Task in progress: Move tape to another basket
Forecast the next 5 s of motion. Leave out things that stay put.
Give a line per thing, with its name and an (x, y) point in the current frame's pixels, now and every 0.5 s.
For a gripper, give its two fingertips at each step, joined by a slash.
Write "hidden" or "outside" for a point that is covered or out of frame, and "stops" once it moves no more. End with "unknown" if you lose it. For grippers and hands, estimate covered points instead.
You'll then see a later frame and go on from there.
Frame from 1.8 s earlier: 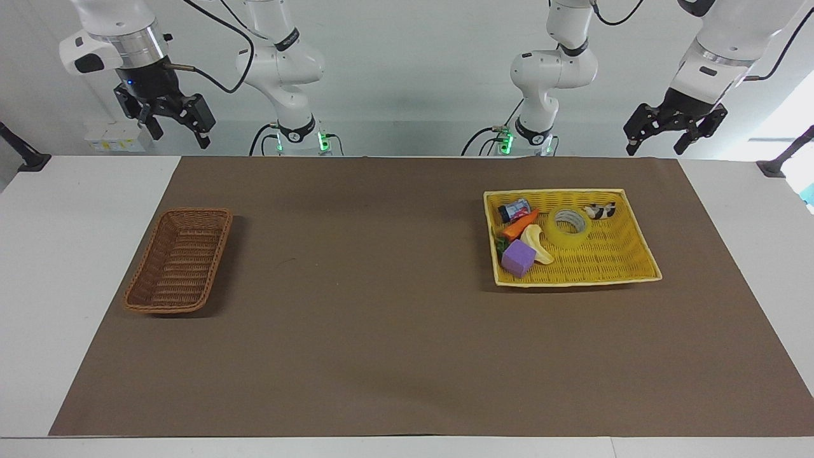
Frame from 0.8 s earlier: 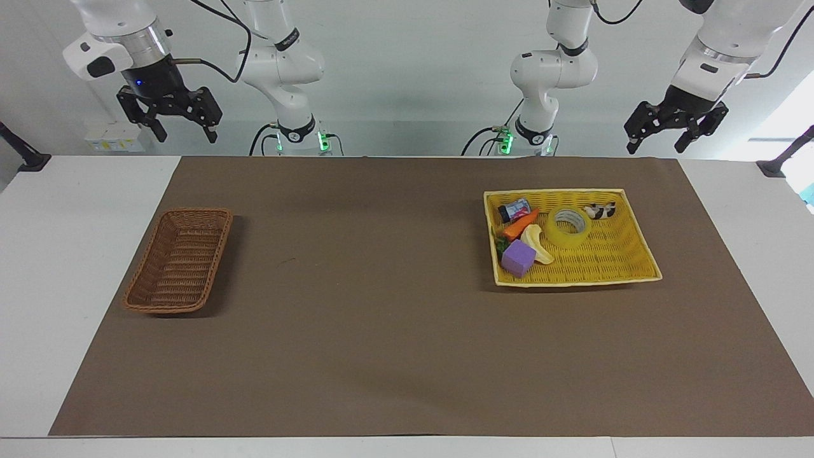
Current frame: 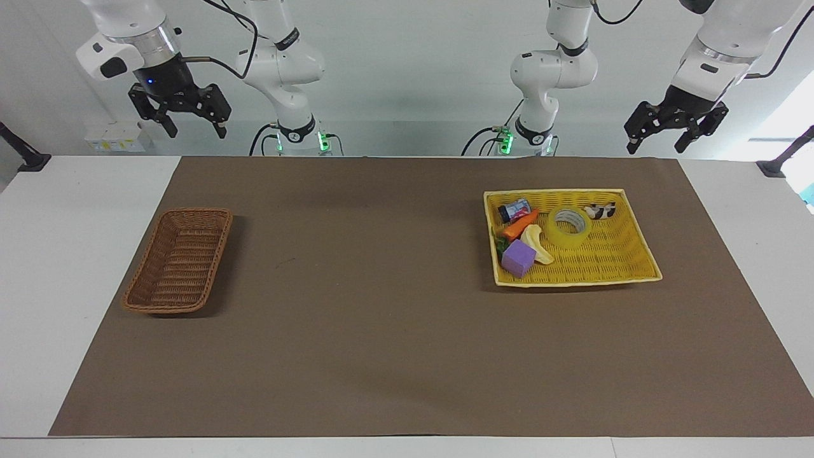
left gripper: (173, 136)/(223, 136) (159, 137)/(207, 140) (151, 140)/(199, 144) (157, 142)/(207, 146) stops
right gripper: (631, 153)/(678, 151) (631, 153)/(678, 151) (631, 153)/(678, 151) (631, 153)/(678, 151) (632, 154)/(679, 153) (633, 172)/(679, 171) (625, 196)/(669, 198) (611, 220)/(654, 226) (592, 237)/(630, 244) (578, 233)/(610, 240) (574, 228)/(601, 234)

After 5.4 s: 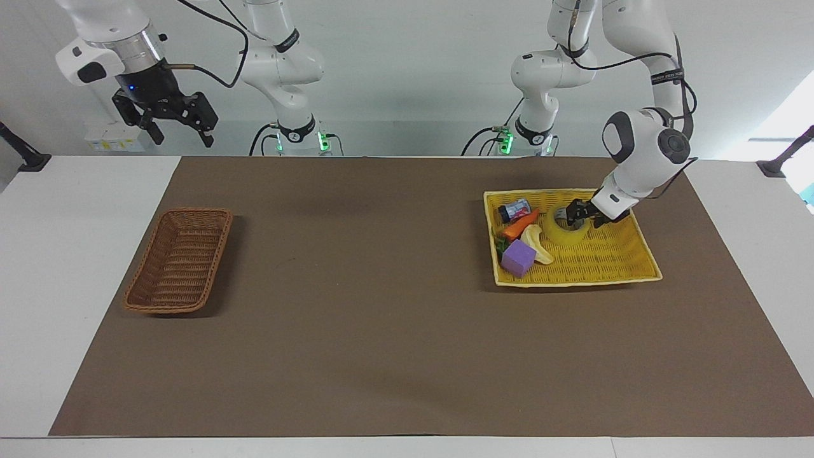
yellow tape roll: (566, 225) (568, 223) (581, 215) (568, 201) (524, 186) (455, 175) (413, 159) (379, 149) (373, 148) (359, 154) (326, 158)
left gripper: (159, 142)/(210, 145) (159, 142)/(210, 145) (169, 143)/(219, 143) (226, 142)/(271, 135) (308, 140)/(348, 126) (356, 146)/(389, 131) (364, 149)/(396, 130) (362, 157)/(389, 133) (362, 147)/(379, 132) (360, 145)/(370, 140) (329, 147)/(337, 146)
right gripper: (570, 221)/(595, 226) (575, 220)/(587, 223) (592, 213)/(599, 216) (579, 200)/(587, 202) (535, 184)/(543, 186) (467, 173)/(475, 175) (426, 159)/(434, 160) (393, 143)/(400, 147) (387, 141)/(396, 145) (405, 130)/(432, 142) (468, 143)/(501, 150)

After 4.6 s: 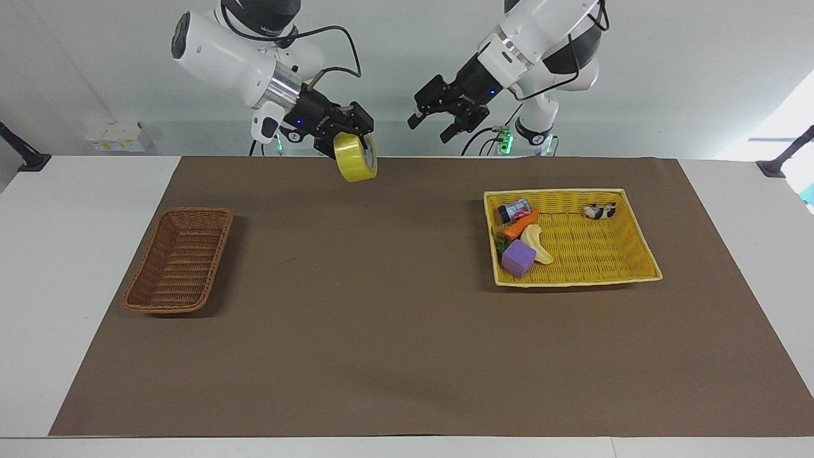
yellow tape roll: (355, 156) (314, 159) (214, 169) (181, 222) (164, 258) (173, 267) (179, 268) (184, 263) stops
left gripper: (359, 145)/(368, 142) (317, 148)/(324, 148) (215, 158)/(224, 160) (179, 215)/(176, 217) (160, 255)/(151, 257) (169, 261)/(160, 266) (179, 259)/(165, 267) (200, 244)/(169, 258) (231, 232)/(186, 244) (246, 228)/(200, 229) (224, 200)/(179, 196)
right gripper: (411, 126)/(444, 141) (491, 150)/(524, 154) (572, 168)/(612, 169) (610, 165)/(654, 164) (632, 163)/(679, 160) (635, 161)/(682, 159) (636, 160)/(683, 158) stops

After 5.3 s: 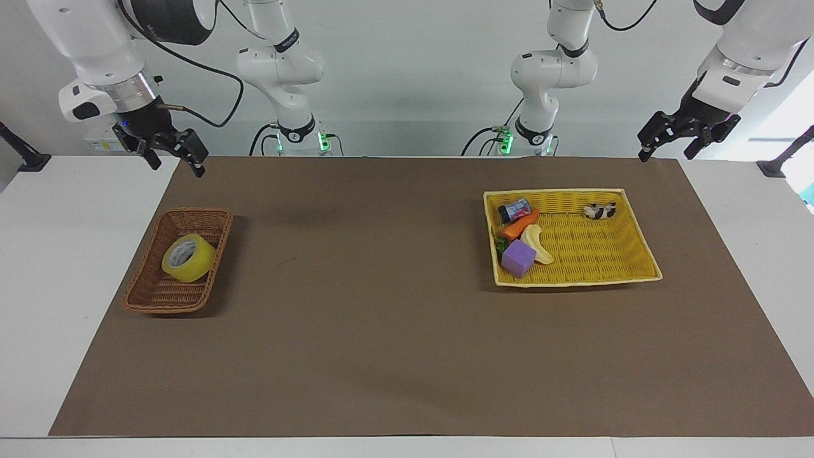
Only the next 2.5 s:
left gripper: (201, 176)/(156, 168) (193, 150)/(147, 143) (194, 129)/(144, 124) (207, 128)/(157, 125) (207, 130)/(157, 127) (214, 133)/(163, 129)

